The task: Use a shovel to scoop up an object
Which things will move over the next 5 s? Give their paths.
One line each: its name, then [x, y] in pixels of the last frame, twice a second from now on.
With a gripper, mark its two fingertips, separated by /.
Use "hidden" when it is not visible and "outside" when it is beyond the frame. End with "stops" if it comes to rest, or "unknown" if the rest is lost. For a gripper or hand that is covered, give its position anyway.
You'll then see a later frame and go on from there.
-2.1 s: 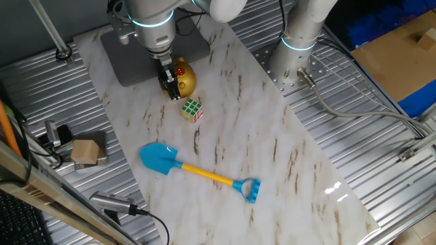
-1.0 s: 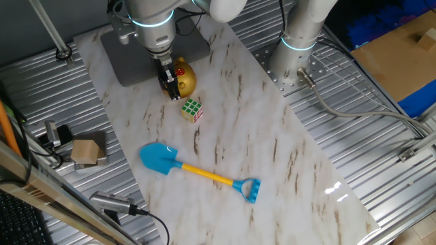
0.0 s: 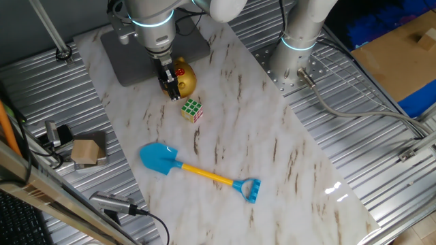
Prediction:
gripper: [174, 99]/[162, 77] [174, 98]/[161, 78] [168, 96]/[158, 88] [154, 101]/[153, 100] [152, 114]/[152, 114] [155, 120]/[155, 120] [155, 120]/[155, 120] [155, 120]/[155, 120] [161, 132]/[161, 132] [171, 148]/[171, 148] [178, 151]/[178, 151]

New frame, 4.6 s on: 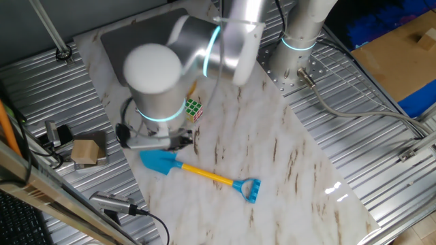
gripper: [175, 150]/[175, 150] [179, 150]/[179, 150] [178, 151]/[178, 151] [185, 156]/[184, 156] [202, 160]/[192, 164] [207, 162]/[196, 168] [207, 161]/[195, 166] [207, 162]/[196, 167] [210, 170]/[200, 177] [210, 170]/[201, 178] [207, 164]/[199, 173]

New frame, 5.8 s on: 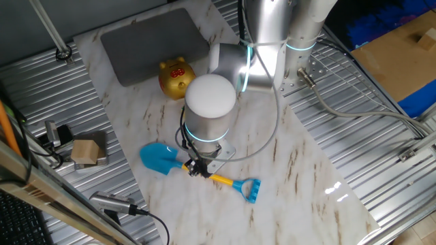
gripper: [206, 163]/[198, 171] [207, 163]/[198, 170] [207, 164]/[198, 172] [206, 165]/[199, 173] [205, 167]/[199, 176] [208, 169]/[202, 179] [211, 169]/[206, 179] [213, 169]/[207, 179] [215, 170]/[210, 180] [215, 171]/[212, 178] [214, 173]/[212, 176]

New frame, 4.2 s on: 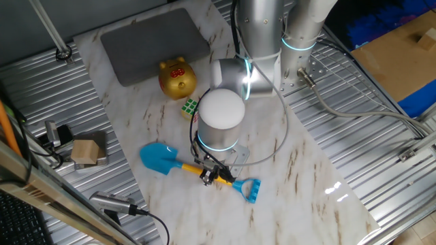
blue and yellow toy shovel: [198, 171] [200, 169] [203, 166] [208, 161] [213, 158] stops
gripper: [216, 170]/[210, 180] [215, 172]/[212, 178] [215, 172]/[213, 175] [218, 169]/[215, 172] [221, 167]/[217, 170] stops

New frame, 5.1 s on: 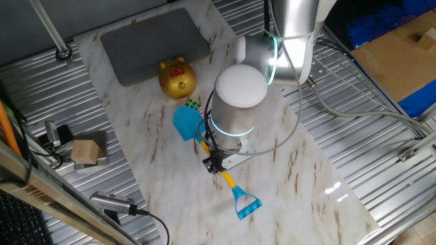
blue and yellow toy shovel: [213, 160] [219, 163] [224, 169] [225, 172] [225, 172] [225, 173] [225, 173] [225, 174] [226, 174] [230, 174] [229, 170]
gripper: [223, 168]/[219, 171] [228, 171]/[223, 173] [232, 179]/[228, 181] [232, 180]/[228, 182] [232, 180]/[228, 182] [232, 181]/[228, 183] [232, 180]/[228, 182] [232, 180]/[228, 183] [234, 182]/[230, 184] [239, 180]/[234, 182] [236, 177]/[232, 179]

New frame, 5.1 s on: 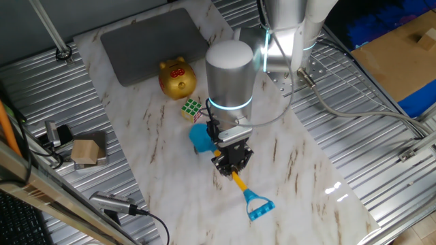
blue and yellow toy shovel: [229, 169] [227, 166] [227, 164] [225, 161] [225, 159] [224, 156] stops
gripper: [236, 174]/[232, 176] [235, 171]/[231, 173] [233, 169]/[230, 171] [233, 165]/[229, 167] [232, 164]/[229, 166] [232, 162]/[228, 164] stops

